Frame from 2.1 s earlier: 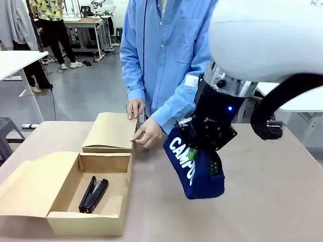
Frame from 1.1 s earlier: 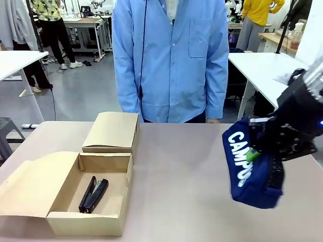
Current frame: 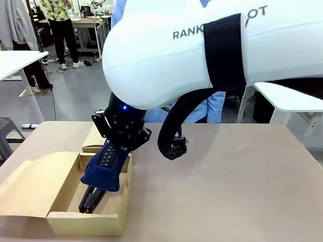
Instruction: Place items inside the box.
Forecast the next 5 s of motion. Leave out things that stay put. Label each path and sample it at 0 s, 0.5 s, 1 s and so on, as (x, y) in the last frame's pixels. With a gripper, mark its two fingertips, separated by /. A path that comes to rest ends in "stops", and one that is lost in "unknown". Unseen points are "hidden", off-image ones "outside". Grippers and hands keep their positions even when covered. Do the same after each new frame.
navy CAMPUS pencil case: (106, 166) (101, 176) (89, 181) (93, 187) (95, 188) stops
robot's right gripper: (115, 153)/(113, 152) (108, 164)/(105, 164) (92, 172)/(90, 172) (92, 182)/(90, 182) (96, 191)/(94, 191) (99, 193)/(90, 193) (107, 188)/(83, 186) (128, 163)/(97, 158) (142, 147)/(112, 132) (142, 147)/(112, 132) (145, 147)/(118, 126)

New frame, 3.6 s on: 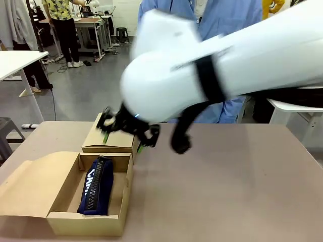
robot's right gripper: (135, 154)/(104, 145) (142, 147)/(112, 132) (142, 147)/(112, 132) (147, 146)/(120, 125) (144, 146)/(116, 125) (203, 157)/(184, 120) (203, 157)/(184, 120) (203, 157)/(184, 120) (225, 168)/(210, 128) (268, 112)/(272, 75) (313, 157)/(318, 119)

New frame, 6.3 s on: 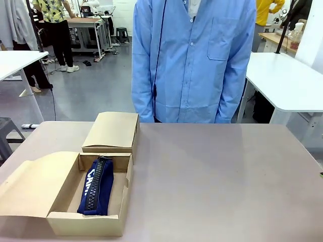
navy CAMPUS pencil case: (96, 187) (96, 187) (96, 187) (96, 187) (96, 187) (96, 187) (96, 187) (96, 187) (100, 188) (114, 189) (114, 189)
cardboard box with hinged lid: (70, 194) (70, 194) (70, 194) (70, 194) (70, 194) (70, 194) (70, 194) (70, 194) (72, 193) (75, 190) (74, 185)
robot's left gripper: outside (44, 151)/(47, 150) (44, 154)/(47, 153) (20, 162)/(29, 146) (0, 183)/(7, 165) (1, 189)/(4, 174) (8, 184)/(9, 170) (21, 182)/(21, 170) (34, 180)/(36, 168) (36, 162)/(38, 154) (33, 152)/(38, 143)

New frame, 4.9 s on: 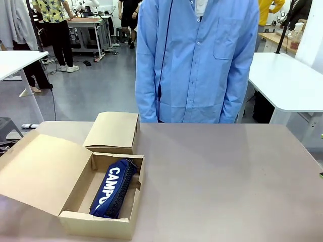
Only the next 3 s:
cardboard box with hinged lid: (74, 186) (75, 179) (92, 188) (105, 196) stops
robot's left gripper: (33, 155)/(38, 146) (47, 144)/(56, 132) (99, 163)/(108, 147) (135, 186)/(139, 166) (126, 181)/(132, 162) (36, 176)/(62, 162) (21, 163)/(30, 169)

